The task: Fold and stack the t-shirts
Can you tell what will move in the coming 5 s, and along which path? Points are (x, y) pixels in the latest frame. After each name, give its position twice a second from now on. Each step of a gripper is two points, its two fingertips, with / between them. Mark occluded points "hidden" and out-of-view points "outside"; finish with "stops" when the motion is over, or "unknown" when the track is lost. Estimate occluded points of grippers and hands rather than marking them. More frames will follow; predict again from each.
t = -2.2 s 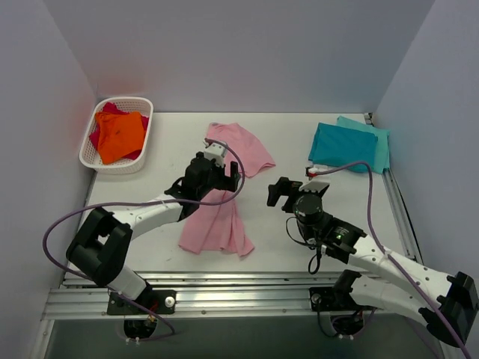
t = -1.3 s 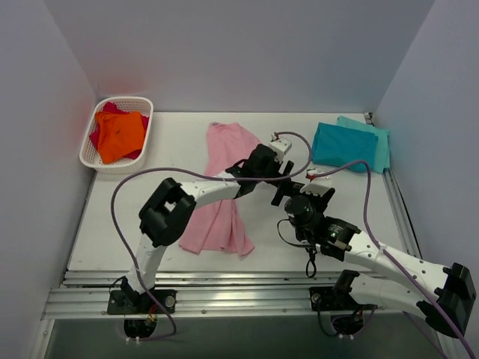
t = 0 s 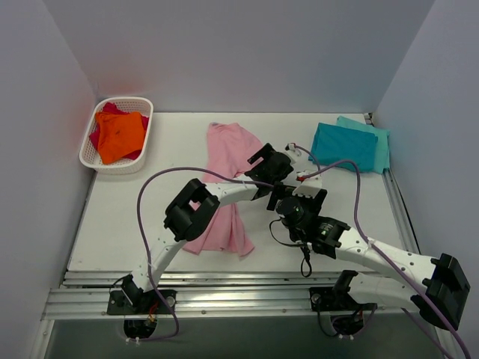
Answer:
pink t-shirt: (225, 191) (225, 191) (225, 191) (224, 192) (224, 193) (219, 181) stops
robot's left gripper: (256, 154)/(271, 169) (255, 154)/(270, 169) (258, 155)/(266, 162) (262, 157)/(262, 157) (245, 140)/(246, 140) (185, 110)/(185, 110) (192, 125)/(192, 125) stops
robot's right gripper: (274, 193)/(302, 197) (274, 193)/(301, 197) (273, 193)/(300, 197) (273, 194)/(300, 198) (273, 194)/(300, 198) (230, 210)/(256, 205) (200, 239)/(223, 228) (192, 233)/(216, 222) (200, 234)/(218, 227) (208, 231)/(213, 229) (215, 228)/(215, 228)

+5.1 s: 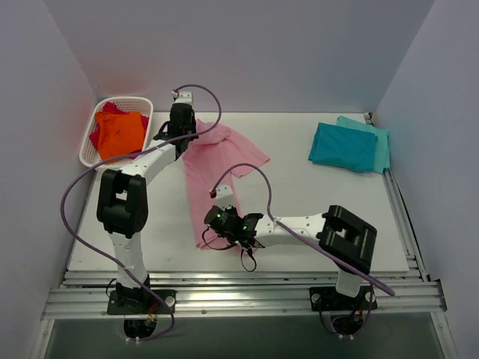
pink t-shirt: (218, 180) (241, 172) (226, 176) (220, 190) (235, 202) (231, 196) (235, 142) (238, 188) (254, 197) (244, 210) (240, 198)
robot's left gripper: (189, 129)/(189, 129) (156, 106)/(156, 106) (106, 109)/(106, 109) (158, 90)/(158, 90) (184, 135)/(184, 135) (190, 128)/(190, 128) (195, 105)/(195, 105) (127, 136)/(127, 136) (129, 128)/(129, 128) (184, 117)/(184, 117) (189, 137)/(189, 137)
robot's right gripper: (221, 222)/(221, 222) (267, 163)/(267, 163) (369, 125)/(369, 125) (319, 99)/(319, 99) (298, 147)/(298, 147) (287, 127)/(287, 127) (303, 99)/(303, 99) (351, 120)/(351, 120) (370, 86)/(370, 86) (301, 120)/(301, 120) (289, 128)/(289, 128)

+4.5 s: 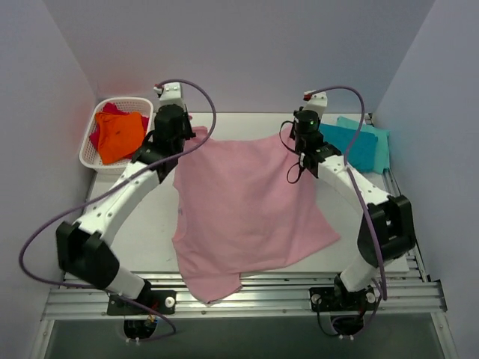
pink t-shirt: (244, 210) (240, 198) (239, 198) (239, 198) (238, 195) (234, 188) (231, 184) stops
robot's left gripper: (184, 120)/(184, 120) (189, 137)/(189, 137) (165, 118)/(187, 114) (166, 129)/(187, 123) (177, 135)/(196, 128) (175, 122)/(190, 113) (172, 107)/(186, 96) (158, 117)/(183, 111) (160, 207)/(184, 194) (162, 256)/(183, 242) (176, 261)/(197, 249)
robot's right gripper: (300, 122)/(300, 122) (289, 127)/(289, 127) (292, 119)/(311, 128) (292, 131)/(312, 141) (294, 135)/(314, 146) (301, 133)/(320, 146) (302, 133)/(322, 146) (285, 121)/(309, 133) (305, 168)/(329, 181) (309, 186)/(333, 199) (309, 186)/(333, 198)

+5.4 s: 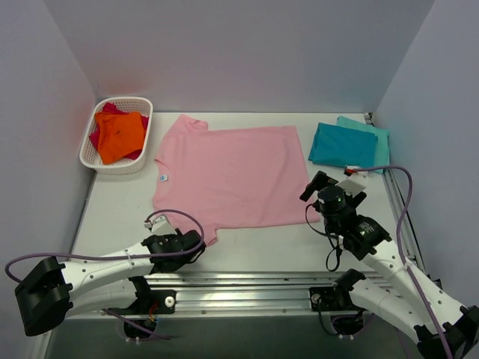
robot's left gripper: (180, 258)/(189, 251) (180, 242)/(180, 242) (176, 228)/(176, 228) (173, 228)/(173, 228) (172, 228)/(172, 227) (169, 228)/(169, 228) (169, 228)/(169, 228) (168, 228)/(168, 228) (167, 228)/(167, 228) (163, 221)/(163, 221) (163, 206)/(163, 206)
robot's right gripper: (307, 186)/(332, 198) (305, 196)/(327, 209) (297, 218)/(316, 232) (297, 211)/(313, 223) (307, 215)/(309, 216) (309, 215)/(311, 216) (304, 215)/(316, 225) (307, 221)/(308, 222) (307, 221)/(307, 221) (310, 218)/(310, 218) (306, 193)/(306, 193)

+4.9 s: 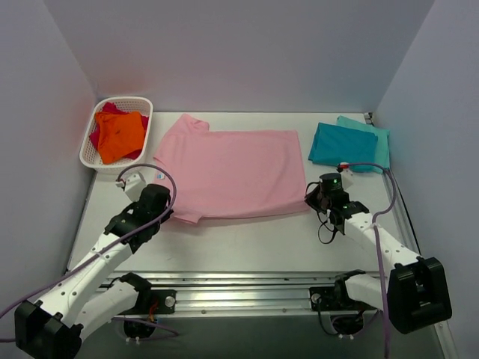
pink t-shirt: (229, 173) (228, 169) (226, 166) (226, 166) (226, 166) (226, 166) (226, 166) (230, 169) (237, 176) (240, 182) (240, 182)
robot's left gripper: (163, 209)/(163, 209) (166, 191)/(166, 191) (163, 172)/(180, 159) (149, 156)/(167, 142) (164, 202)/(184, 189) (157, 226)/(175, 209) (157, 216)/(170, 200) (164, 208)/(164, 208) (167, 216)/(167, 216) (161, 228)/(176, 211) (162, 132)/(181, 122)
robot's right gripper: (306, 197)/(306, 197) (304, 180)/(304, 180) (293, 164)/(299, 169) (295, 137)/(313, 152) (294, 188)/(313, 203) (290, 195)/(308, 209) (294, 191)/(298, 195) (302, 200)/(302, 200) (314, 203)/(314, 203) (310, 205)/(327, 222) (303, 155)/(321, 171)

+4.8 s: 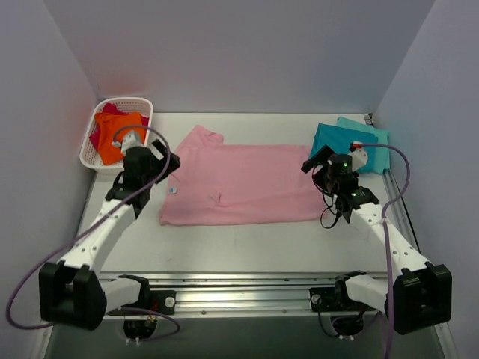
robot's left gripper: (158, 172)/(177, 158) (176, 128)/(191, 121) (194, 132)/(208, 127) (188, 131)/(203, 127) (175, 117)/(190, 111) (188, 127)/(204, 121) (194, 128)/(201, 125) (192, 130)/(192, 130) (187, 134)/(187, 134) (182, 135)/(182, 135) (183, 135)/(183, 135)
robot's right gripper: (305, 163)/(323, 179) (306, 162)/(324, 176) (305, 161)/(324, 175) (305, 163)/(323, 177) (303, 164)/(322, 178) (301, 165)/(320, 178) (301, 165)/(320, 178) (297, 169)/(315, 182) (286, 129)/(303, 142) (293, 125)/(310, 137) (293, 130)/(308, 140)

